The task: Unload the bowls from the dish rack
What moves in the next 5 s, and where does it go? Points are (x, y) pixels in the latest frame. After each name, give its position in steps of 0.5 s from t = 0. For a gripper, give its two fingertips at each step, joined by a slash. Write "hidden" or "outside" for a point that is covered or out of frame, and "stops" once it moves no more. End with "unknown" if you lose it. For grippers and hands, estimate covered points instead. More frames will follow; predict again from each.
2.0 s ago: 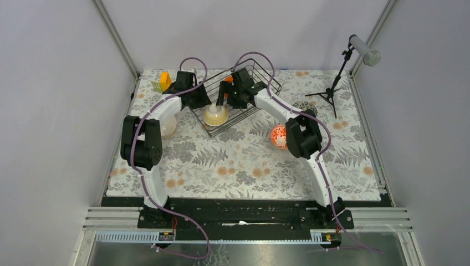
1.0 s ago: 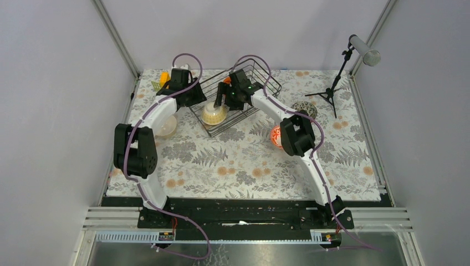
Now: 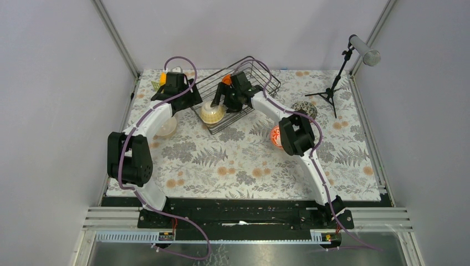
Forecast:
yellow patterned bowl: (212, 112) (214, 111) (215, 110) (217, 105) (220, 96) (224, 87) (242, 96) (253, 121) (258, 130) (261, 132) (254, 133)
robot's left gripper: (186, 105)/(200, 99) (187, 106)/(201, 101) (188, 107)/(202, 101) (191, 107)/(205, 102) (193, 106)/(206, 101) (200, 102)/(212, 97) (205, 104)/(218, 99) (212, 111)/(225, 106) (215, 117)/(227, 112) (211, 120)/(224, 114) (200, 121)/(213, 115)
robot's right gripper: (212, 106)/(227, 112) (212, 106)/(224, 112) (215, 104)/(226, 109) (218, 102)/(230, 105) (217, 93)/(230, 95) (222, 81)/(235, 81) (240, 89)/(256, 88) (253, 115)/(269, 113) (254, 132)/(270, 127) (253, 131)/(267, 123) (252, 135)/(261, 124)

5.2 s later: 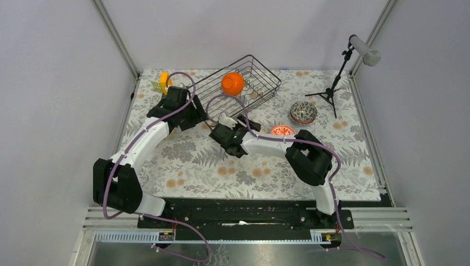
yellow patterned bowl: (254, 133) hidden hidden hidden hidden (262, 126) (296, 127) (317, 139) (319, 145) stops
robot's left gripper: (195, 124)/(209, 118) (193, 126)/(206, 119) (191, 125)/(205, 118) (192, 120)/(205, 113) (192, 120)/(205, 112) (193, 117)/(206, 110) (194, 117)/(207, 110) (196, 118)/(208, 111) (196, 117)/(209, 110) (200, 108)/(213, 101) (200, 109)/(215, 101)
robot's right gripper: (251, 135)/(259, 124) (247, 139)/(257, 126) (241, 148)/(251, 135) (238, 154)/(243, 146) (238, 148)/(239, 148) (244, 132)/(244, 132) (285, 122)/(285, 122) (309, 140)/(309, 140) (305, 142)/(309, 141) (295, 129)/(312, 130) (254, 82)/(272, 84)

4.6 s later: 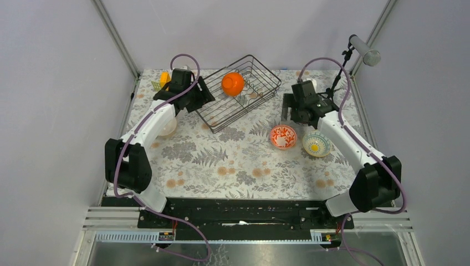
orange bowl with white interior: (233, 84) (233, 84) (234, 87) (237, 92) (240, 97) (241, 98) (240, 99) (238, 98) (242, 92) (249, 90) (250, 95)
black wire dish rack: (236, 93) (236, 93) (236, 97) (237, 102) (238, 107) (239, 109) (239, 109) (239, 109) (241, 100) (242, 90) (242, 86)
robot's left gripper: (202, 106)/(214, 99) (197, 111)/(214, 102) (189, 117)/(204, 108) (199, 115)/(199, 115) (199, 122)/(199, 122) (200, 123)/(200, 123) (200, 123)/(200, 123) (200, 124)/(200, 123) (201, 119)/(202, 119) (204, 101)/(206, 100) (194, 107)/(207, 96)
robot's right gripper: (285, 116)/(307, 118) (247, 77)/(264, 80) (237, 77)/(252, 79) (227, 83)/(243, 83) (233, 88)/(249, 88) (236, 95)/(253, 94) (235, 98)/(251, 99) (236, 97)/(248, 98) (237, 86)/(250, 86) (250, 88)/(264, 86) (251, 99)/(265, 95)

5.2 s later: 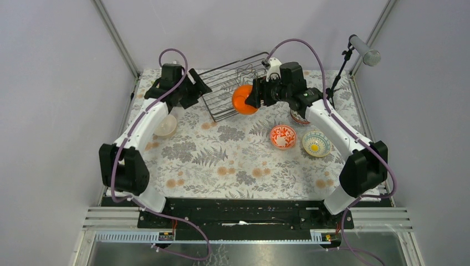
orange bowl with white interior: (245, 99) (231, 105) (228, 92) (230, 93) (221, 106) (206, 128) (189, 143) (194, 141) (199, 137) stops
robot's left gripper: (199, 101)/(211, 91) (215, 98)/(222, 86) (218, 89)/(219, 79) (223, 84)/(222, 81) (230, 86)/(230, 86) (213, 116)/(213, 116) (199, 135)/(199, 135) (204, 133)/(206, 133) (205, 131)/(212, 128) (194, 120)/(211, 115) (173, 126)/(194, 122)
robot's right gripper: (246, 102)/(258, 97) (236, 103)/(244, 102) (238, 89)/(240, 93) (240, 88)/(238, 92) (243, 90)/(242, 97) (250, 96)/(259, 101) (254, 106)/(270, 106) (271, 118)/(290, 116) (279, 124)/(298, 121) (287, 128)/(307, 127) (302, 133)/(323, 134)

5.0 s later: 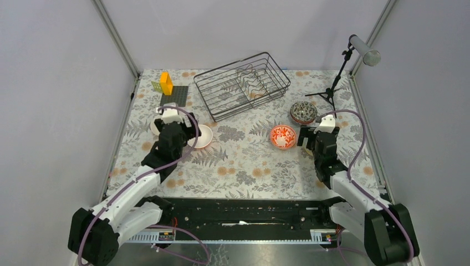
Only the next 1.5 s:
robot's left gripper: (174, 124)/(195, 120) (156, 129)/(178, 123) (162, 132)/(183, 128) (161, 129)/(182, 126)

